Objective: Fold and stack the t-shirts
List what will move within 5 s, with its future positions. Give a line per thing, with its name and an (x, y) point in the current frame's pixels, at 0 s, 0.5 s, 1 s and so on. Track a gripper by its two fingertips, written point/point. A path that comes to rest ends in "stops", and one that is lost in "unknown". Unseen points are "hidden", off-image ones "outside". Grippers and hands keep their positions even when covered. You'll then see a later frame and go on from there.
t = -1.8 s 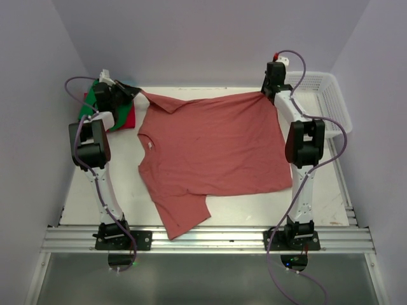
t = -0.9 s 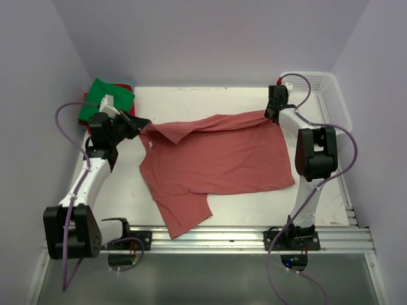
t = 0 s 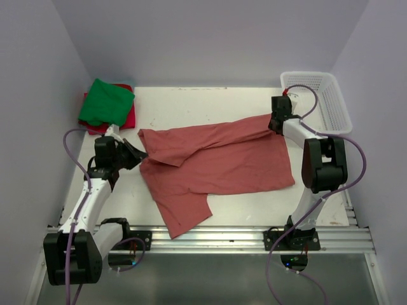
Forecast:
salmon-pink t-shirt: (212, 165) (212, 165) (212, 165) (212, 164) (207, 155) (204, 149) stops
robot's left gripper: (147, 155)/(147, 155) (137, 158)/(151, 147) (152, 148)/(152, 148) (154, 143)/(154, 143) (155, 131)/(155, 131) (153, 117)/(153, 117) (156, 107)/(164, 104) (142, 165)/(159, 157) (146, 191)/(163, 180) (153, 198)/(170, 190) (173, 143)/(173, 143)
robot's right gripper: (278, 127)/(278, 127) (271, 131)/(283, 135) (266, 124)/(266, 124) (263, 133)/(263, 133) (262, 132)/(262, 132) (258, 122)/(258, 122) (238, 111)/(251, 114) (245, 147)/(263, 149) (247, 154)/(266, 158) (245, 155)/(263, 159) (237, 158)/(237, 158)

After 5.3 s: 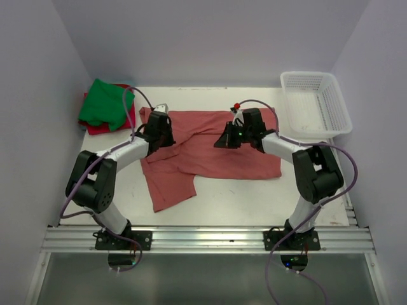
robot's left gripper: (173, 140)/(173, 140) (188, 149)/(188, 149) (180, 146)/(180, 146) (177, 133)/(177, 133) (179, 134)/(179, 134) (185, 151)/(185, 151) (180, 142)/(180, 142) (173, 136)/(173, 136) (167, 136)/(167, 136) (169, 133)/(169, 133) (170, 133)/(170, 133)
robot's right gripper: (214, 146)/(214, 146) (207, 146)/(207, 146) (207, 148)/(207, 148) (200, 148)/(200, 148) (191, 148)/(191, 148) (194, 151)/(194, 151) (195, 152)/(195, 152) (195, 151)/(195, 151) (191, 146)/(191, 146) (175, 143)/(181, 142) (173, 141)/(179, 138)

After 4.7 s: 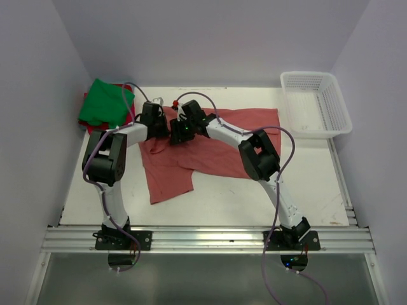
robot's right gripper: (171, 143)/(177, 141) (174, 140)/(179, 137) (174, 140)/(179, 137) (174, 141)/(179, 137) (174, 139)/(180, 135) (171, 136)/(176, 132) (173, 138)/(174, 137) (176, 138)/(176, 138) (179, 131)/(179, 131) (184, 134)/(184, 134) (193, 145)/(195, 144)

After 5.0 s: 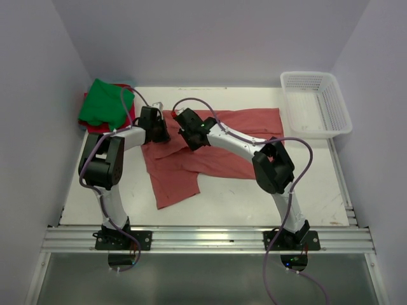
robot's left gripper: (170, 138)/(170, 138) (168, 140)/(168, 140) (156, 152)/(166, 150) (161, 197)/(171, 193) (156, 205)/(167, 201) (163, 207)/(163, 207) (165, 193)/(165, 193) (160, 168)/(160, 168) (149, 151)/(149, 151) (154, 160)/(154, 160) (154, 160)/(154, 160)
robot's right gripper: (194, 146)/(196, 145) (197, 150)/(207, 144) (225, 151)/(245, 146) (237, 161)/(257, 159) (245, 161)/(266, 162) (248, 161)/(268, 162) (252, 165)/(272, 167) (265, 170)/(284, 178) (267, 170)/(282, 177) (263, 179)/(273, 184) (266, 179)/(278, 186)

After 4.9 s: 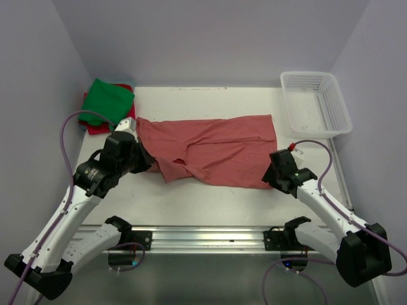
salmon-pink t-shirt: (209, 151) (209, 151) (209, 151) (209, 151) (208, 148) (207, 144) (206, 142) stops
robot's left gripper: (154, 159)/(154, 159) (154, 161)/(154, 161) (154, 162)/(154, 162) (154, 163)/(154, 163) (144, 157)/(144, 157) (143, 135)/(143, 135) (149, 124)/(149, 124) (149, 121)/(149, 121) (136, 116)/(155, 108) (160, 132)/(160, 132) (163, 144)/(163, 144)
robot's right gripper: (266, 179)/(278, 185) (268, 186)/(278, 192) (269, 185)/(277, 190) (272, 184)/(272, 184) (277, 168)/(277, 168) (274, 148)/(274, 148) (273, 141)/(273, 141) (276, 136)/(276, 136) (263, 122)/(279, 130) (264, 125)/(264, 125) (254, 142)/(254, 142)

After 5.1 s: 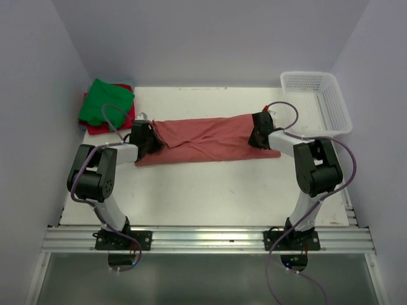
salmon-pink t-shirt: (207, 140) (207, 151) (207, 163) (207, 166) stops
robot's left gripper: (163, 144)/(163, 144) (171, 118)/(171, 118) (186, 114)/(186, 114) (193, 111)/(193, 110) (193, 110)/(193, 109) (166, 86)/(173, 85) (165, 131)/(172, 129) (168, 138)/(175, 137) (168, 144)/(175, 143) (169, 147)/(175, 146) (170, 150)/(176, 149)
robot's right gripper: (253, 144)/(253, 144) (231, 180)/(231, 180) (216, 206)/(216, 206) (195, 219)/(195, 219) (177, 198)/(185, 194) (190, 123)/(205, 118) (181, 127)/(192, 122) (186, 128)/(196, 122) (189, 124)/(194, 121) (198, 125)/(200, 124) (206, 124)/(210, 122)

